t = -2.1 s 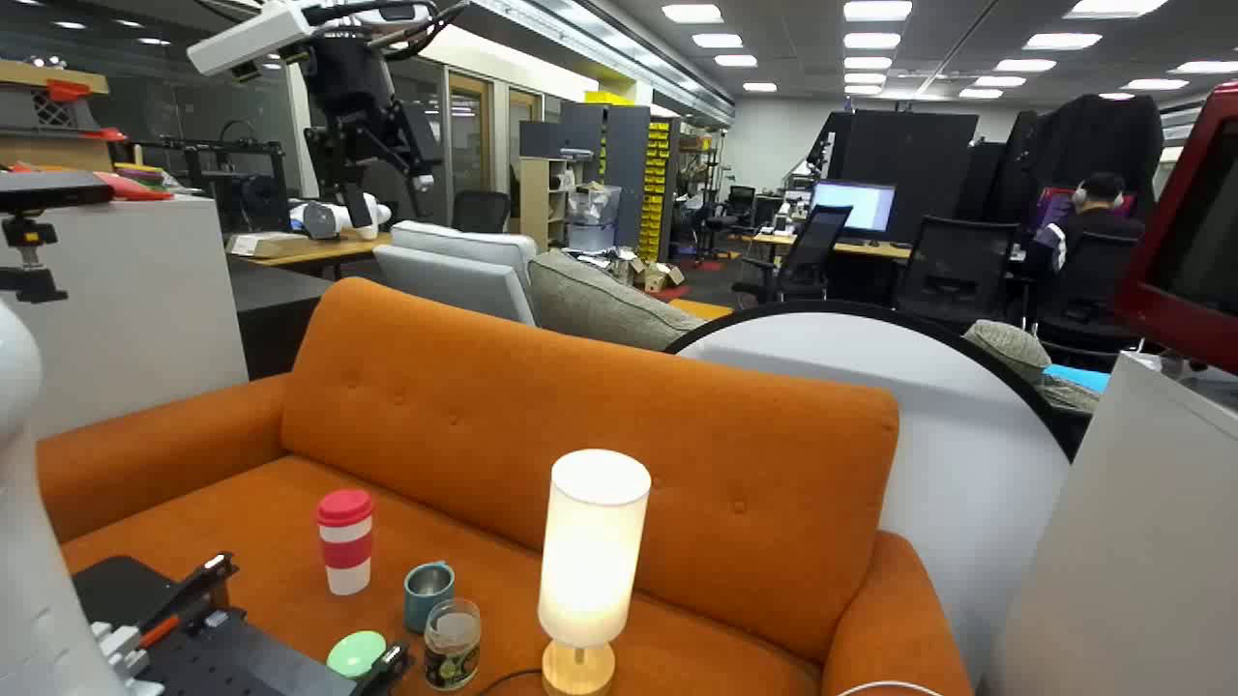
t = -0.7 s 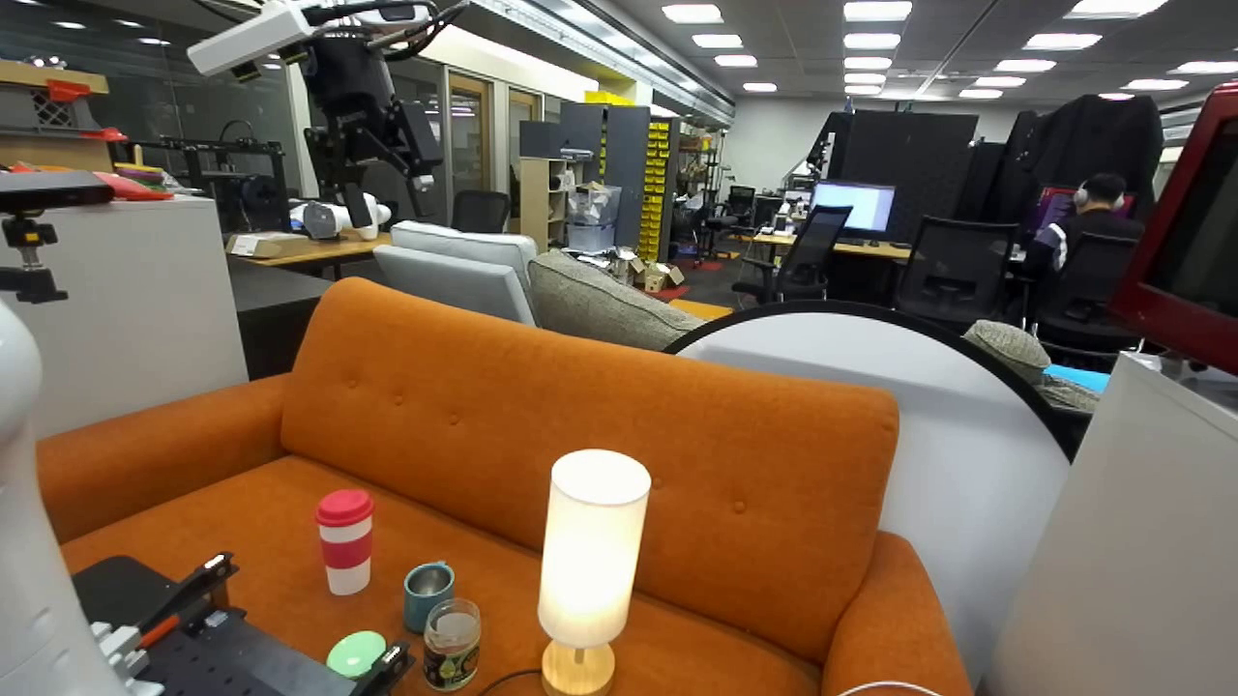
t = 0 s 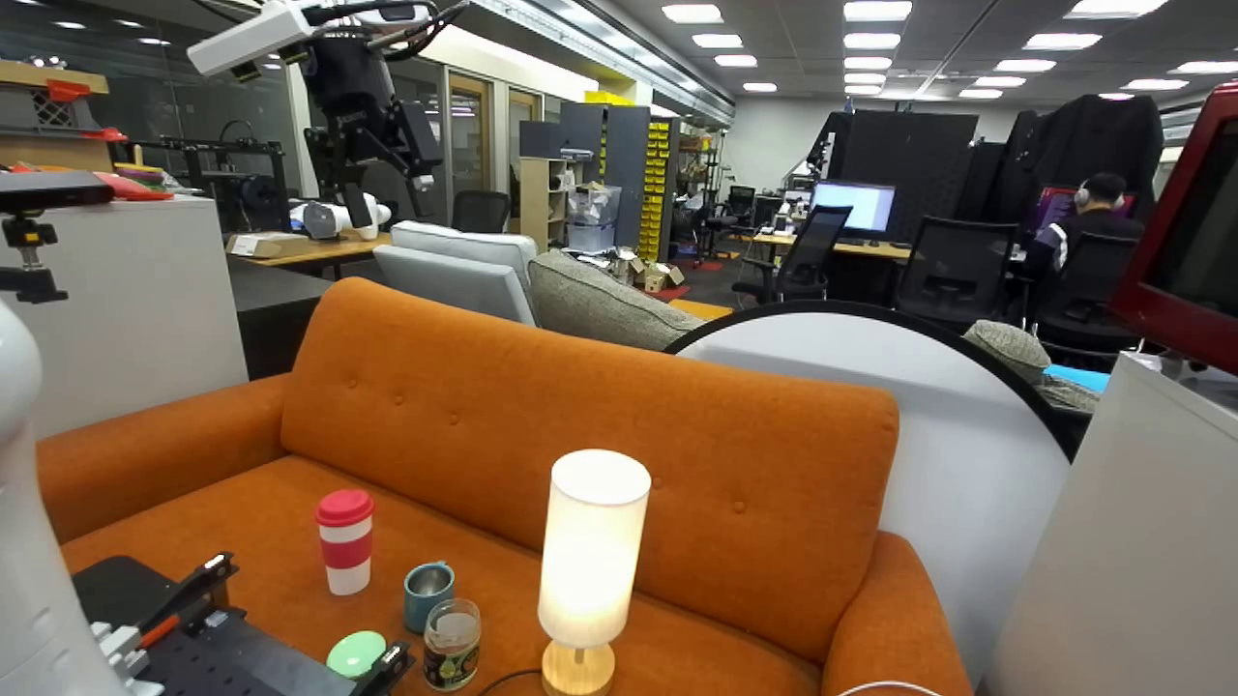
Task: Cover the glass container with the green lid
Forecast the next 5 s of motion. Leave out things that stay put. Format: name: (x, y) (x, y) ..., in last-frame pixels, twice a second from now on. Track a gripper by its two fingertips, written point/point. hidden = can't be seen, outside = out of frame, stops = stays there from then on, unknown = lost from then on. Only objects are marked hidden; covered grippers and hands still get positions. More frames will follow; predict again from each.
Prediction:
gripper: (429, 214)/(370, 224) (427, 216)/(369, 228) (429, 265)/(375, 279) (429, 261)/(375, 275) (438, 334)/(386, 342) (415, 429)/(363, 425) (417, 426)/(365, 422) (393, 473)/(339, 465) (354, 536)/(296, 524) (354, 534)/(296, 523) (339, 583)/(280, 570)

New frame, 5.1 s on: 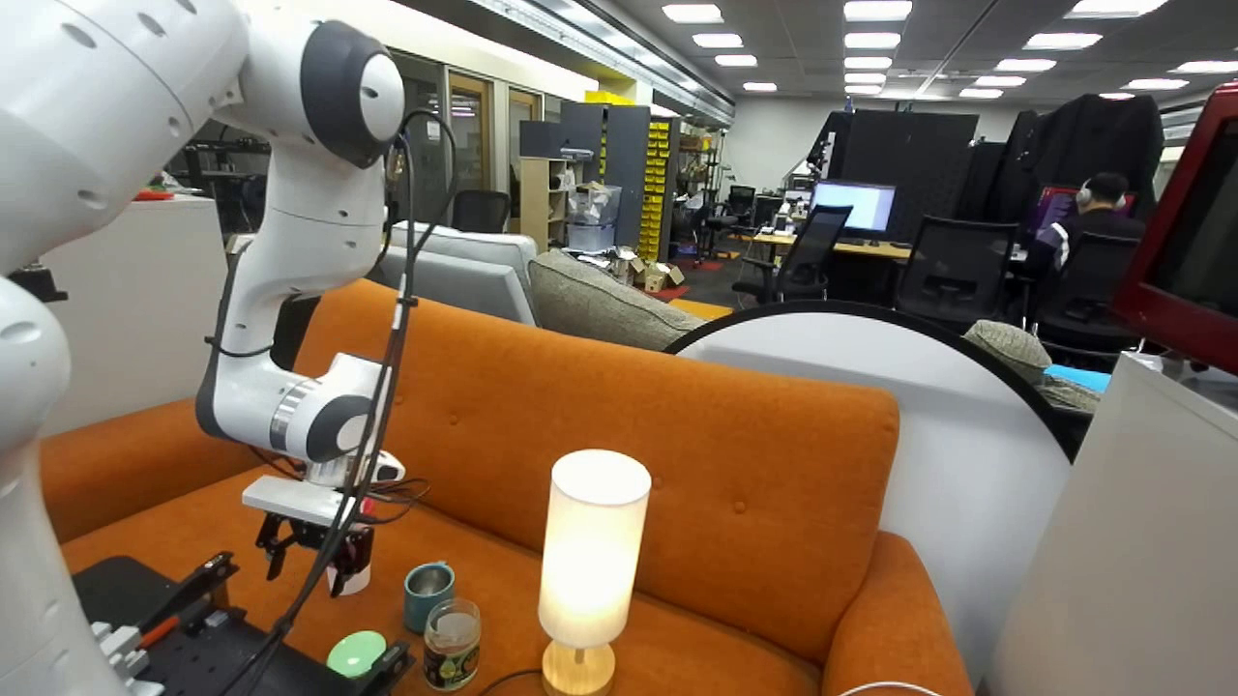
gripper: (337, 589)/(278, 575) (337, 593)/(280, 578) (350, 609)/(295, 594) (360, 624)/(308, 607) (367, 625)/(316, 609) (386, 646)/(338, 630) (381, 654)/(333, 641) stops

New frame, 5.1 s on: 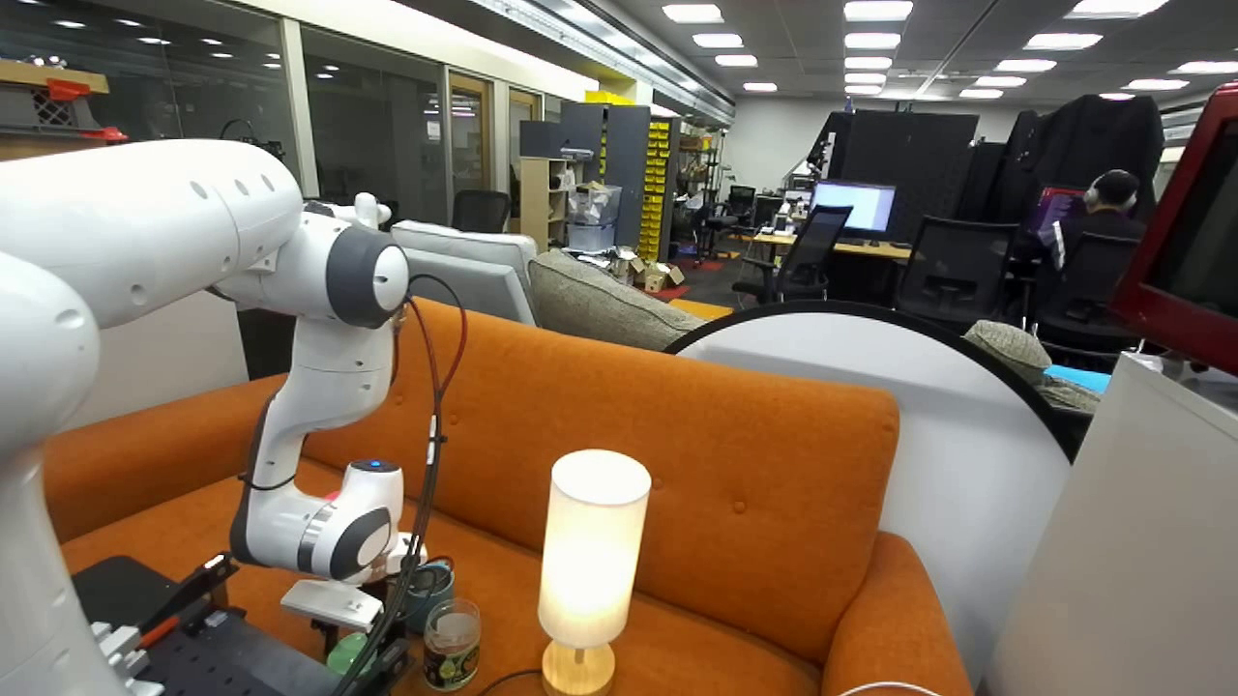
green round lid: (356, 653) (354, 636) (379, 598) (410, 556) (439, 560) (458, 571) (449, 590) (452, 606) stops
gripper: (380, 662)/(334, 650) (379, 648)/(333, 636) (398, 605)/(353, 593) (435, 563)/(392, 550) (486, 555)/(447, 538) (478, 584)/(442, 562) (469, 605)/(434, 581) (475, 622)/(442, 596) stops

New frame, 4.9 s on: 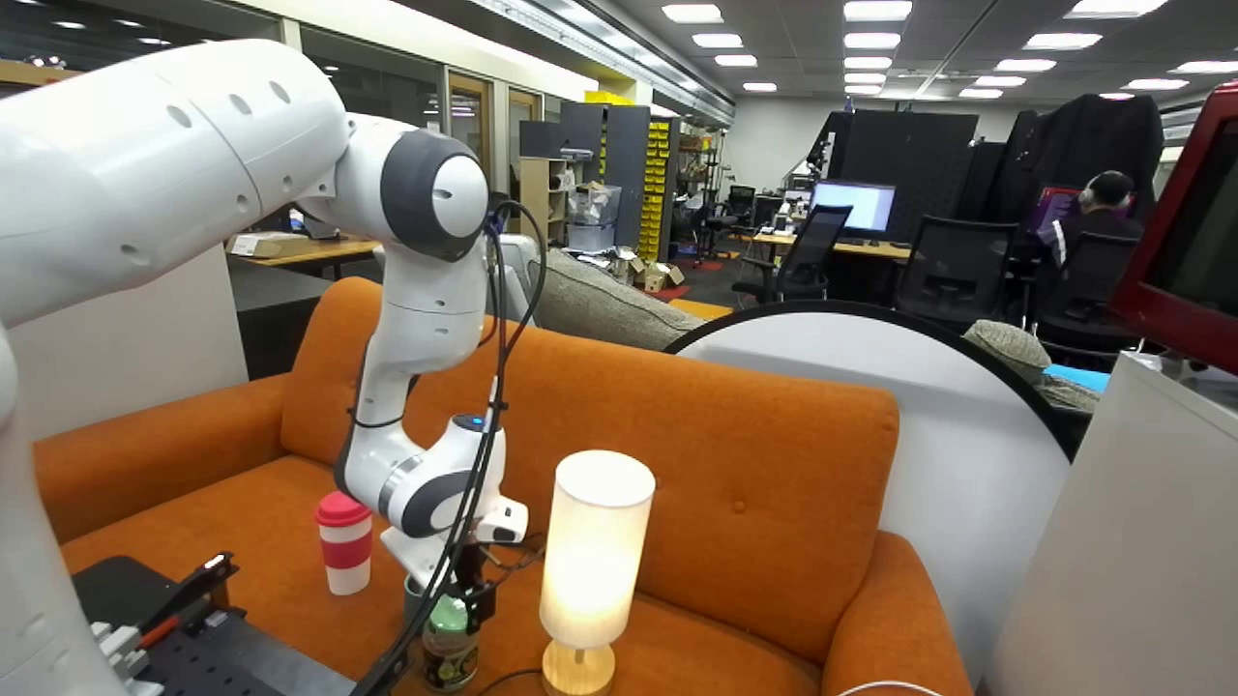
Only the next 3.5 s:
gripper: (473, 627)/(444, 596) (472, 631)/(443, 600) (471, 631)/(442, 600) (469, 633)/(439, 602) (467, 634)/(436, 601) (467, 628)/(436, 595) (474, 624)/(444, 591) (456, 584)/(422, 556)

